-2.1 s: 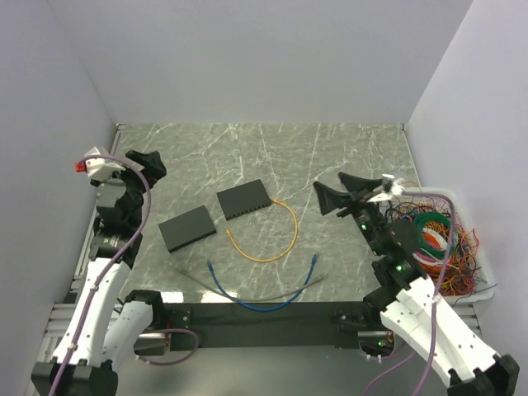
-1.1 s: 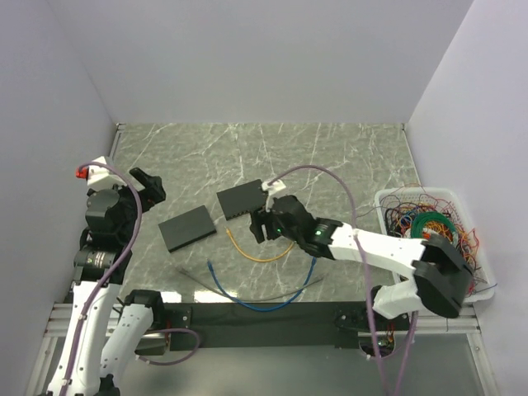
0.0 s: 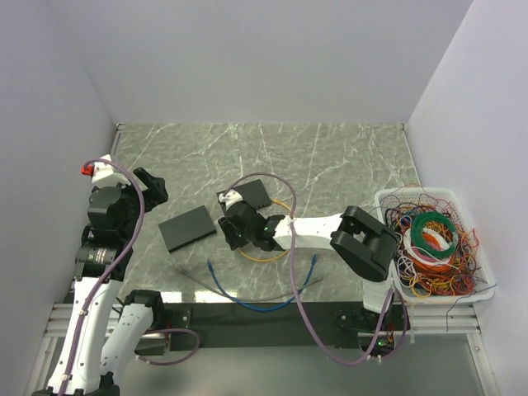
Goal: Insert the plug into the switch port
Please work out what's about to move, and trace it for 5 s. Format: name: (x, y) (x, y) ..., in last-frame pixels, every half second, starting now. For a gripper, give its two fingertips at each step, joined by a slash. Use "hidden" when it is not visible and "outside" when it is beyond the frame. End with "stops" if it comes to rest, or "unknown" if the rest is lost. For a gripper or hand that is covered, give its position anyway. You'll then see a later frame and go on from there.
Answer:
yellow ethernet cable: (269, 239) (270, 238) (273, 242) (275, 248) (269, 249) (274, 245) (286, 238) stops
robot's left gripper: (135, 190)/(161, 179) (136, 190)/(161, 179) (133, 189)/(158, 179) (179, 195)/(196, 202) (205, 205)/(215, 209) (226, 211)/(239, 213) (243, 215)/(256, 217) (244, 208)/(254, 209) (248, 206)/(255, 206) (252, 208)/(255, 208) (252, 208)/(255, 208)
robot's right gripper: (227, 241)/(236, 235) (232, 238)/(235, 237) (243, 245)/(243, 245) (253, 250)/(253, 250) (249, 263)/(249, 263) (254, 228)/(254, 228) (260, 225)/(260, 225) (260, 227)/(260, 227) stops

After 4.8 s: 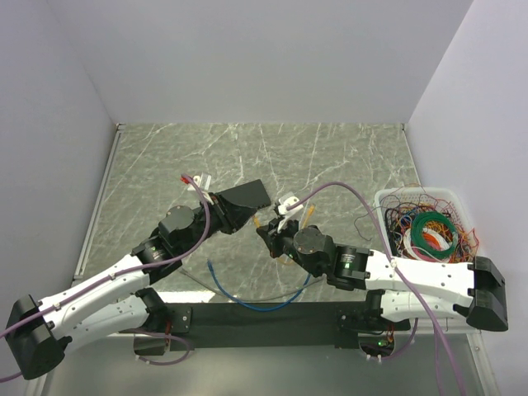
yellow ethernet cable: (286, 240) (286, 241) (282, 248) (279, 255) (276, 260) (274, 262) (273, 263) (283, 263) (289, 259) (314, 268) (322, 270)
robot's left gripper: (252, 208)/(255, 208) (252, 209)/(254, 209) (246, 209)/(248, 210) (247, 216)/(248, 219) (249, 216)/(250, 218) (248, 217)/(249, 219) (248, 217)/(249, 219) (244, 219)/(245, 221) (235, 215)/(248, 225) (216, 193)/(236, 190) (215, 171)/(234, 167)
robot's right gripper: (258, 229)/(258, 229) (257, 230)/(257, 229) (252, 229)/(265, 216) (260, 236)/(258, 229) (258, 240)/(256, 233) (246, 239)/(246, 232) (243, 237)/(243, 236) (248, 237)/(248, 236) (252, 233)/(252, 232) (264, 244)/(265, 243) (264, 243)/(265, 243)

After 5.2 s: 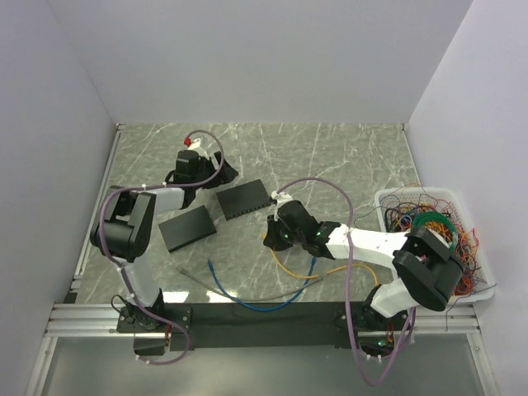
black network switch: (243, 199) (247, 203) (254, 211) (253, 212) (252, 212) (250, 211) (249, 210) stops
robot's left gripper: (220, 178)/(237, 173) (221, 194)/(236, 189) (229, 210)/(246, 205) (224, 196)/(244, 193) (231, 195)/(250, 192) (237, 196)/(254, 196) (240, 198)/(255, 199) (243, 198)/(257, 201) (245, 199)/(254, 201) (248, 198)/(255, 200) (249, 196)/(255, 198)
robot's right gripper: (266, 242)/(267, 242) (270, 241)/(271, 240) (275, 243)/(276, 242) (276, 242)/(277, 242) (269, 235)/(270, 235) (266, 236)/(267, 236) (265, 235)/(266, 234) stops

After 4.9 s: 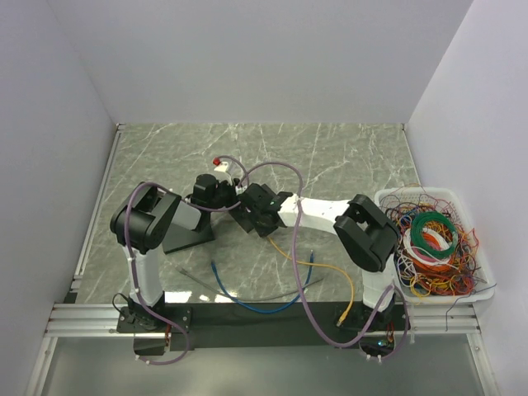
yellow ethernet cable: (315, 267) (312, 266) (303, 263) (292, 257) (288, 250) (288, 252) (295, 238) (310, 210) (314, 203) stops
black network switch: (249, 206) (249, 204) (248, 200) (246, 193) (246, 187) (249, 189) (252, 185) (254, 177) (255, 175) (255, 174) (253, 166)
robot's left gripper: (249, 197)/(255, 198) (249, 194)/(254, 195) (246, 189)/(250, 190) (242, 182)/(246, 182) (245, 181)/(247, 181) (246, 186)/(253, 187) (250, 193)/(256, 194) (232, 202)/(241, 200) (214, 200)/(224, 197) (192, 211)/(202, 207) (187, 222)/(196, 217)
robot's right gripper: (264, 232)/(265, 231) (262, 230)/(263, 229) (257, 224)/(259, 223) (245, 216)/(246, 215) (239, 206)/(240, 206) (246, 210)/(247, 210) (258, 205)/(264, 204) (276, 183)/(291, 181) (274, 178)/(289, 177) (250, 212)/(264, 209) (244, 186)/(259, 185)

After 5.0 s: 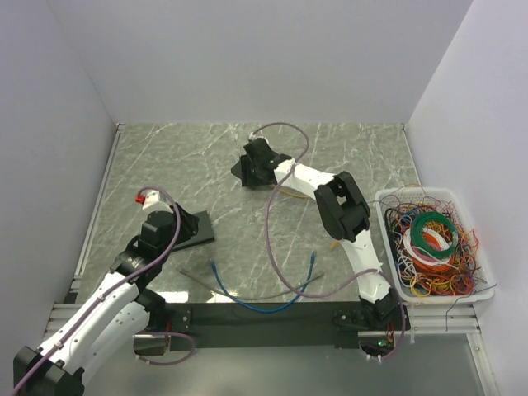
yellow ethernet cable: (314, 204) (315, 192) stops
black network switch: (253, 166) (257, 154) stops
black network switch: (186, 232) (186, 232) (186, 232) (186, 232) (199, 227) (216, 220) (225, 216) stops
robot's left gripper: (187, 222)/(196, 218) (167, 232)/(183, 218) (145, 234)/(157, 214) (155, 241)/(165, 224) (171, 238)/(182, 223) (201, 234)/(212, 221) (205, 233)/(216, 220) (191, 231)/(207, 216) (172, 221)/(192, 207) (170, 225)/(191, 213) (167, 223)/(187, 210)
robot's right gripper: (245, 184)/(260, 182) (252, 201)/(268, 198) (221, 219)/(235, 216) (207, 218)/(221, 217) (207, 225)/(221, 224) (226, 205)/(240, 205) (238, 204)/(253, 201) (239, 246)/(257, 235) (234, 257)/(257, 245) (240, 255)/(260, 241) (216, 269)/(238, 254)

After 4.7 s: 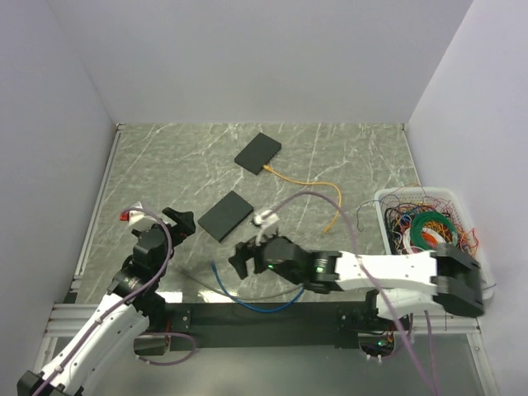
blue ethernet cable: (265, 293) (265, 293) (265, 293) (265, 293) (276, 288) (285, 277) (284, 271) (280, 270) (284, 261) (287, 257) (287, 257)
gray ethernet cable: (251, 290) (251, 290) (251, 290) (251, 290) (251, 290) (250, 289) (244, 287) (239, 285) stops
robot's left gripper: (169, 224)/(190, 212) (167, 224)/(187, 211) (166, 225)/(187, 212) (167, 225)/(187, 212) (167, 225)/(187, 213) (189, 218)/(208, 213) (221, 218)/(229, 224) (226, 226)/(227, 238) (215, 211)/(222, 213) (231, 222)/(240, 221) (238, 221)/(246, 221)
robot's right gripper: (230, 259)/(252, 244) (214, 273)/(235, 258) (215, 277)/(227, 268) (214, 282)/(220, 278) (220, 281)/(220, 281) (239, 262)/(239, 262) (247, 258)/(247, 258) (246, 259)/(246, 259) (252, 244)/(252, 244) stops

